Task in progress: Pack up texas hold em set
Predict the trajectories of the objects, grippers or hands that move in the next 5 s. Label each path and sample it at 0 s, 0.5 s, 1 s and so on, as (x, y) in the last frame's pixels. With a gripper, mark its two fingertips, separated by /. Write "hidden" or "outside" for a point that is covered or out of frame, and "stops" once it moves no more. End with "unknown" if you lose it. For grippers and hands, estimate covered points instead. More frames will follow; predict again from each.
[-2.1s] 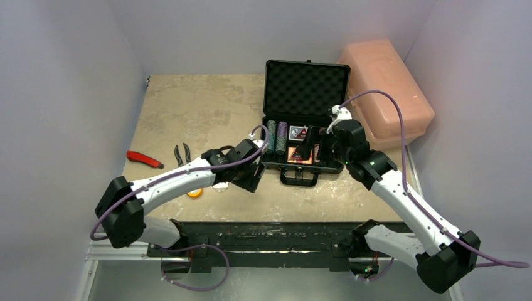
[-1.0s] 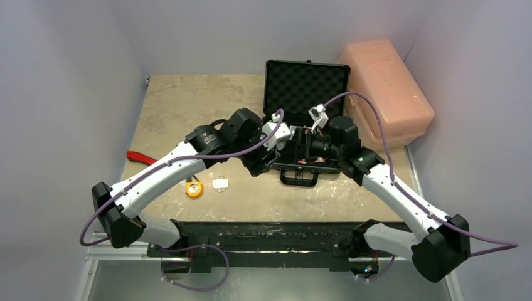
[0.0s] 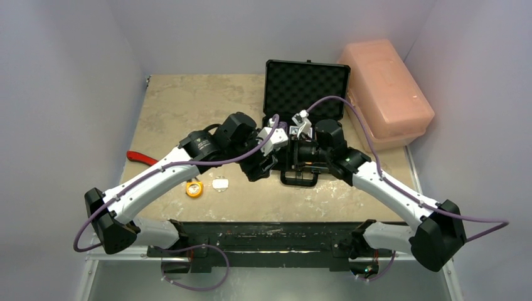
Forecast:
clear round button: hidden hidden hidden hidden (271, 161) (270, 157) (288, 141) (298, 127) (302, 130) stops
robot's left gripper: (263, 161)/(269, 175) (263, 161)/(270, 175) (262, 159)/(269, 173) (261, 156)/(270, 176) (256, 150)/(268, 174) (241, 136)/(259, 159) (230, 130)/(250, 150) (223, 126)/(245, 146) stops
robot's right gripper: (266, 167)/(272, 166) (265, 168)/(268, 168) (265, 166)/(265, 166) (265, 166)/(265, 166) (268, 163)/(268, 163) (272, 156)/(272, 156) (292, 139)/(292, 140) (298, 127)/(299, 128) (302, 132)/(302, 132) (303, 129)/(303, 129) (304, 132)/(307, 135)

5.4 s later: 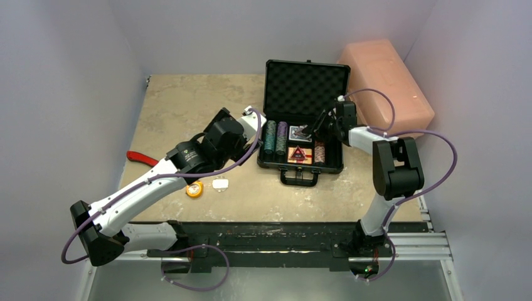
robot's left gripper: (224, 127)/(245, 146) (225, 127)/(245, 146) (225, 127)/(246, 146) (225, 127)/(246, 146) (225, 127)/(246, 146) (221, 126)/(242, 144) (211, 134)/(236, 147) (197, 171)/(223, 175) (205, 184)/(228, 185) (210, 186)/(232, 186) (212, 187)/(233, 185)
robot's right gripper: (303, 131)/(309, 135) (305, 132)/(313, 137) (307, 133)/(312, 137) (306, 133)/(310, 135) (305, 128)/(315, 135) (308, 112)/(325, 121) (301, 117)/(320, 123) (300, 123)/(319, 126) (300, 133)/(318, 136) (300, 137)/(319, 140) (300, 138)/(318, 140)

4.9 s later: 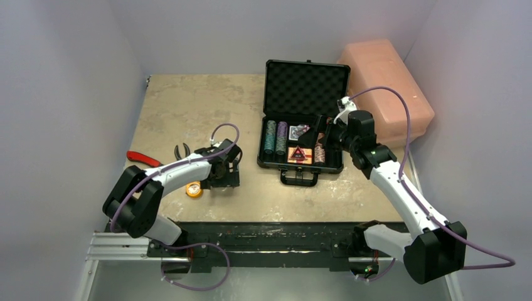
clear round button: (220, 185) (220, 185) (222, 187) hidden hidden hidden (260, 158) stops
robot's left gripper: (212, 188)/(233, 186) (212, 187)/(230, 183) (215, 186)/(228, 184) (230, 169)/(243, 171) (233, 138)/(244, 147) (252, 146)/(258, 159) (258, 152)/(263, 165) (258, 153)/(263, 166) (257, 152)/(262, 165) (255, 147)/(261, 163) (249, 142)/(259, 165)
robot's right gripper: (300, 138)/(318, 140) (300, 139)/(318, 141) (300, 139)/(318, 141) (298, 142)/(315, 143) (292, 147)/(306, 148) (283, 151)/(294, 150) (270, 154)/(279, 151) (261, 156)/(268, 155) (257, 157)/(260, 156) (258, 154)/(258, 154) (260, 152)/(260, 152)

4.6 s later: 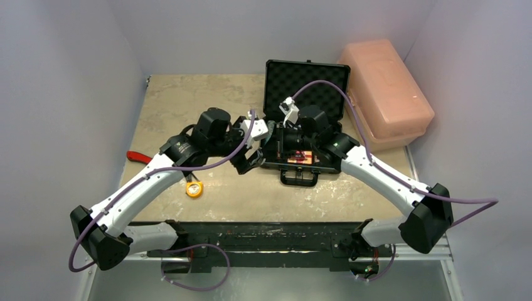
clear round button: (259, 157) (260, 155) (281, 144) (287, 146) (293, 147) stops
robot's left gripper: (253, 144)/(261, 164) (248, 142)/(258, 165) (231, 129)/(247, 149) (219, 124)/(239, 141) (219, 124)/(238, 141) (219, 124)/(238, 141) (219, 124)/(238, 141) (219, 124)/(238, 141) (220, 124)/(238, 141) (216, 123)/(238, 140) (215, 123)/(237, 139)
robot's right gripper: (258, 155)/(258, 155) (262, 148)/(263, 148) (284, 140)/(284, 140) (293, 139)/(293, 139) (297, 146)/(297, 146) (297, 150)/(297, 150) (297, 151)/(302, 153) (299, 151)/(307, 155) (305, 145)/(318, 148) (311, 125)/(329, 131) (311, 75)/(329, 89)

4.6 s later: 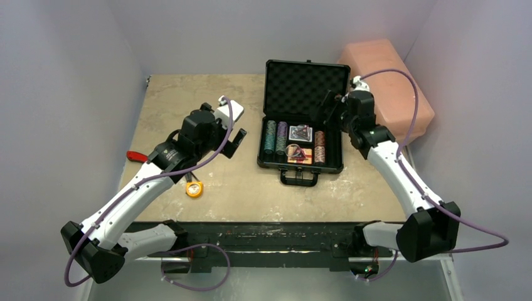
black poker case: (303, 121) (303, 121) (303, 121) (303, 121) (303, 121) (303, 121) (303, 121) (303, 123) (303, 127) (302, 132) (302, 141)
robot's right gripper: (311, 111)/(330, 118) (311, 65)/(328, 81) (321, 48)/(332, 69) (320, 54)/(328, 71) (323, 58)/(326, 64) (325, 63)/(325, 63) (328, 68)/(328, 68) (329, 78)/(329, 78) (328, 89)/(328, 89) (329, 98)/(329, 101) (332, 125)/(341, 138)

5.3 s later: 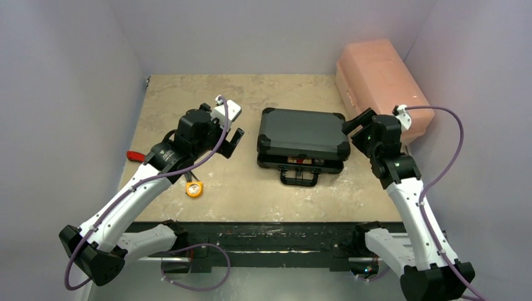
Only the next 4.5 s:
black poker case: (303, 144) (302, 145) (302, 145) (302, 145) (301, 145) (291, 144) (277, 143) (271, 143) stops
robot's left gripper: (216, 124)/(237, 140) (217, 124)/(237, 140) (217, 125)/(237, 140) (218, 125)/(238, 140) (218, 125)/(238, 140) (218, 125)/(238, 140) (218, 125)/(238, 140) (215, 124)/(236, 139) (205, 124)/(230, 138) (208, 148)/(231, 153)
robot's right gripper: (345, 123)/(359, 138) (342, 130)/(357, 140) (345, 135)/(353, 142) (364, 143)/(372, 152) (356, 151)/(356, 151) (337, 157)/(337, 157) (310, 176)/(310, 176) (301, 178)/(302, 178) (304, 142)/(307, 142) (276, 120)/(279, 119)

